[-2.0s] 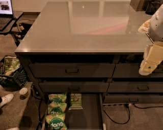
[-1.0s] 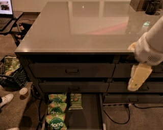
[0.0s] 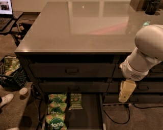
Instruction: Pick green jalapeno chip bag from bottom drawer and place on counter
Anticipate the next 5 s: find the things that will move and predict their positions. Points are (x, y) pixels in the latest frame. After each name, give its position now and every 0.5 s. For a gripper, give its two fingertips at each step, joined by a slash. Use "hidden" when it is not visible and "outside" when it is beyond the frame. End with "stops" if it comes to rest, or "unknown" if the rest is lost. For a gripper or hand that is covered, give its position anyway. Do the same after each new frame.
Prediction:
robot gripper: (122, 102)/(120, 67) (114, 109)/(113, 77) (107, 116)/(108, 87) (104, 117)/(106, 88) (98, 120)/(101, 91) (94, 120)/(98, 94) (93, 121)/(98, 95) (87, 123)/(94, 99) (80, 123)/(90, 101) (80, 121)/(89, 100) (78, 119)/(87, 98)

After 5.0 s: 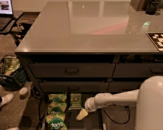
robot gripper: (78, 119)/(87, 98) (77, 116)/(86, 97) (76, 115)/(85, 96) (75, 114)/(84, 97) (74, 114)/(84, 97) (73, 113)/(83, 97) (73, 112)/(83, 96) (73, 110)/(83, 96) (75, 108)/(84, 95) stops

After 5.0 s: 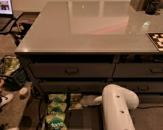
green jalapeno chip bag: (76, 101) (76, 101) (76, 101) (76, 100) (77, 100) (78, 99) (78, 100) (78, 100) (79, 101) (81, 101) (85, 103)
robot gripper: (75, 107)/(84, 95) (75, 108)/(84, 95) (75, 108)/(83, 96) (75, 106)/(82, 97) (76, 104)/(81, 99) (78, 103)/(80, 101) (78, 104)/(80, 102) (79, 105)/(81, 102) (80, 106)/(82, 104) (82, 108)/(84, 105) (85, 109)/(87, 107)

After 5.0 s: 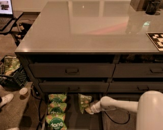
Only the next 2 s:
green jalapeno chip bag: (85, 103) (87, 105) (88, 106) (88, 108) (88, 110)
robot gripper: (85, 109)/(87, 107) (88, 112)/(90, 109) (89, 114)/(91, 112) (89, 116)/(91, 114) (89, 119)/(91, 116)

